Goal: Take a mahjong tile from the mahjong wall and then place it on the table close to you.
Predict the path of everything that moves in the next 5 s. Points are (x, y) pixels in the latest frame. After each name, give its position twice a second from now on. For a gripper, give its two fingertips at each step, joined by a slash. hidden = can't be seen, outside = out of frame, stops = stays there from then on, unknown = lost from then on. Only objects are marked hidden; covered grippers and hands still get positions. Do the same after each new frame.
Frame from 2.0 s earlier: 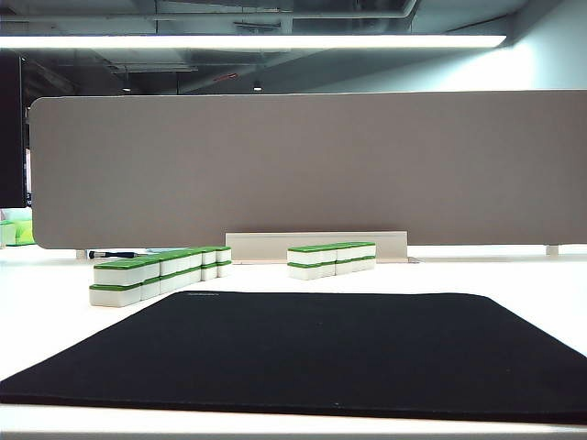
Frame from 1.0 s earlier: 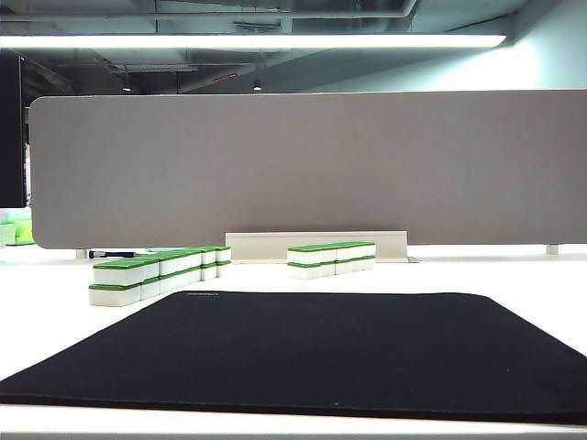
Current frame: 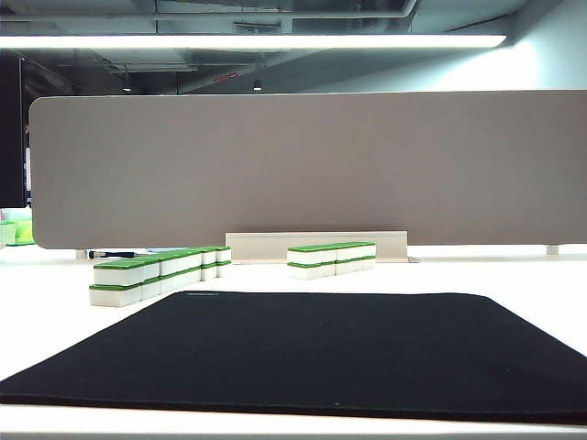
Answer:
robot's left gripper: outside outside outside outside outside outside/(3, 36) (38, 58)/(42, 55) (102, 118)/(106, 116) (105, 171)/(109, 171) (95, 219)/(115, 217) (83, 266)/(131, 268)

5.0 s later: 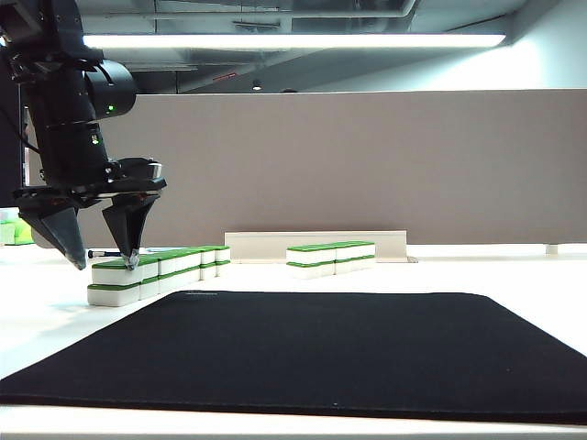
green and white mahjong tile: (118, 273) (116, 273) (113, 273) (112, 273) (111, 273) (115, 236) (175, 225) (311, 225) (407, 248) (430, 289) (434, 298)
green and white mahjong tile: (115, 294) (113, 294) (112, 294) (111, 294) (110, 294) (115, 256) (179, 247) (314, 250) (411, 278) (434, 322) (435, 331)
robot's left gripper: (83, 267)/(131, 268) (93, 281)/(140, 282) (97, 292)/(136, 294) (93, 299)/(129, 303) (98, 298)/(127, 301) (102, 262)/(130, 262) (168, 257)/(195, 252) (308, 239)/(330, 241) (402, 272)/(426, 280) (428, 328)/(455, 340) (422, 329)/(469, 352)

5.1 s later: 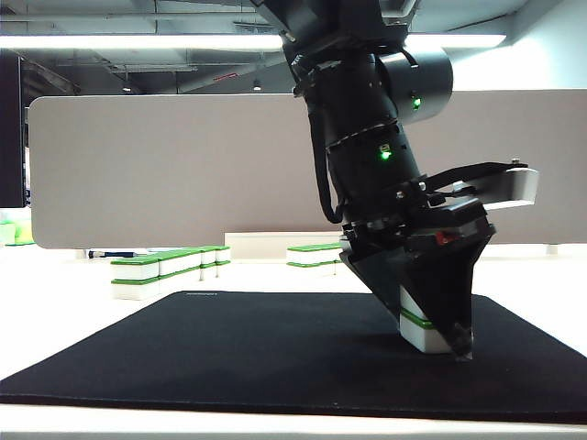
robot's left gripper: (422, 329)/(468, 351) (383, 283)/(431, 298) (275, 186)/(302, 209) (194, 203)/(231, 213) (168, 203)/(206, 212) (133, 203)/(173, 212) (123, 223)/(163, 227) (114, 250)/(155, 257) (110, 278)/(151, 285) (111, 286)/(152, 293) (117, 290)/(150, 296)
robot's right gripper: outside outside outside outside outside outside (520, 42)/(520, 42) stops

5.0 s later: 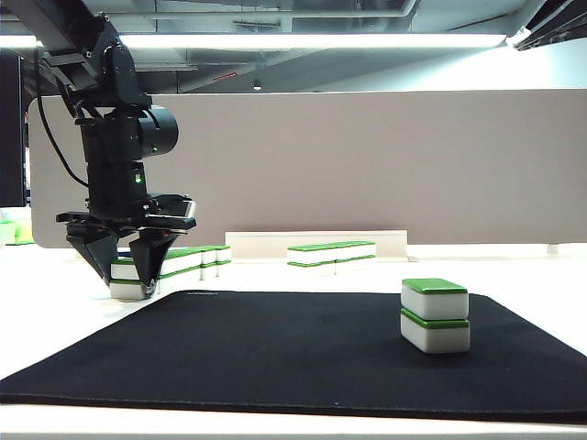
green and white mahjong tile: (134, 269) (135, 267) (161, 237) (229, 244) (336, 251) (370, 281) (371, 295) (367, 300) (362, 305) stops
green and white mahjong tile: (133, 289) (134, 287) (165, 258) (229, 265) (334, 279) (369, 313) (370, 328) (368, 333) (366, 339) stops
robot's left gripper: (117, 291)/(150, 296) (120, 292)/(146, 295) (155, 267)/(181, 261) (219, 274)/(240, 273) (326, 285)/(342, 291) (360, 323)/(380, 327) (359, 340)/(379, 346) (350, 343)/(384, 352) (325, 342)/(359, 350) (309, 231)/(341, 226) (242, 73)/(260, 68)

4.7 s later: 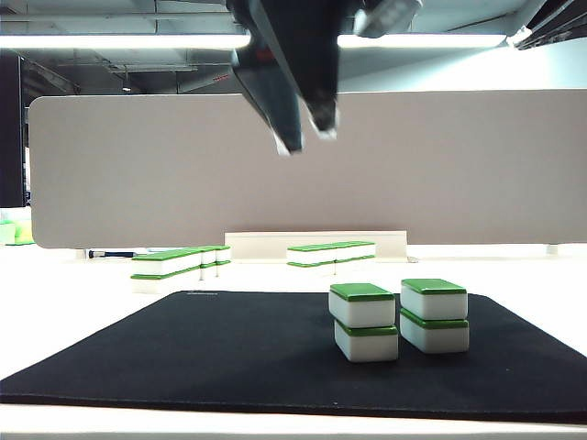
robot's left gripper: (298, 156)/(327, 138) (215, 36)/(231, 32) outside outside outside outside outside outside (62, 41)/(63, 41) outside outside

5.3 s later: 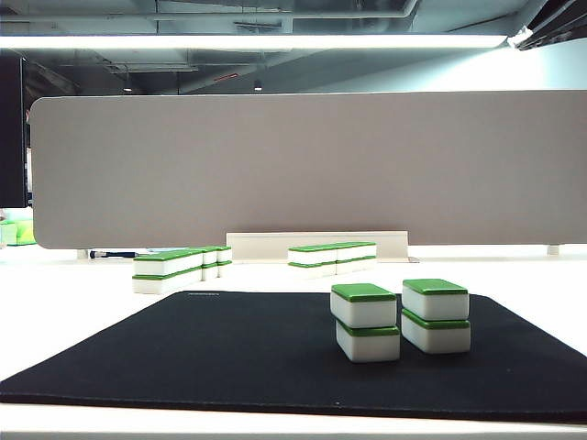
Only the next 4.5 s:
robot's right gripper: (522, 44)/(522, 44) (522, 44)/(522, 44) (522, 44)/(522, 44) (522, 44)/(522, 44) (522, 44)/(522, 44) outside outside outside outside outside

